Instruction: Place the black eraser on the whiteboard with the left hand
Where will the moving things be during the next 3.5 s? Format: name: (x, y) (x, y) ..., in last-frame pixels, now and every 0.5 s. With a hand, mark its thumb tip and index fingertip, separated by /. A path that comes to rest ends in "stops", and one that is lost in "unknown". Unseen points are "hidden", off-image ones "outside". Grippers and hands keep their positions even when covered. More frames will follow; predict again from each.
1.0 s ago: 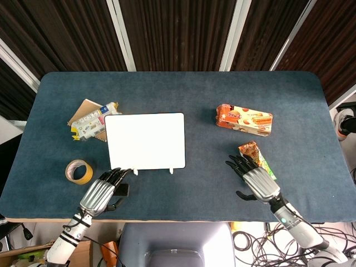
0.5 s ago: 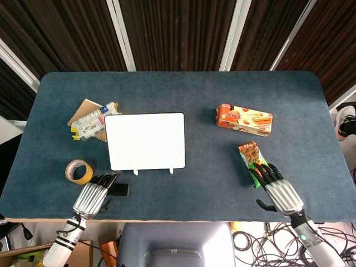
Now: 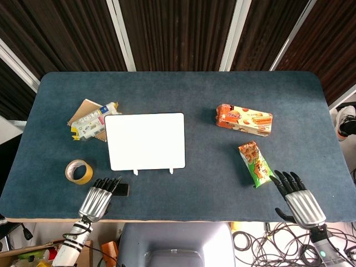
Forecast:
black eraser: (118, 190) (118, 190) (118, 179) (129, 159) (142, 146) stops
left robot hand: (110, 203)/(122, 177) (113, 194)/(121, 180) (113, 186)/(119, 170) (125, 167)/(128, 150) (137, 153)/(142, 137) (137, 149)/(143, 133) (135, 150)/(143, 129) (131, 153)/(139, 130)

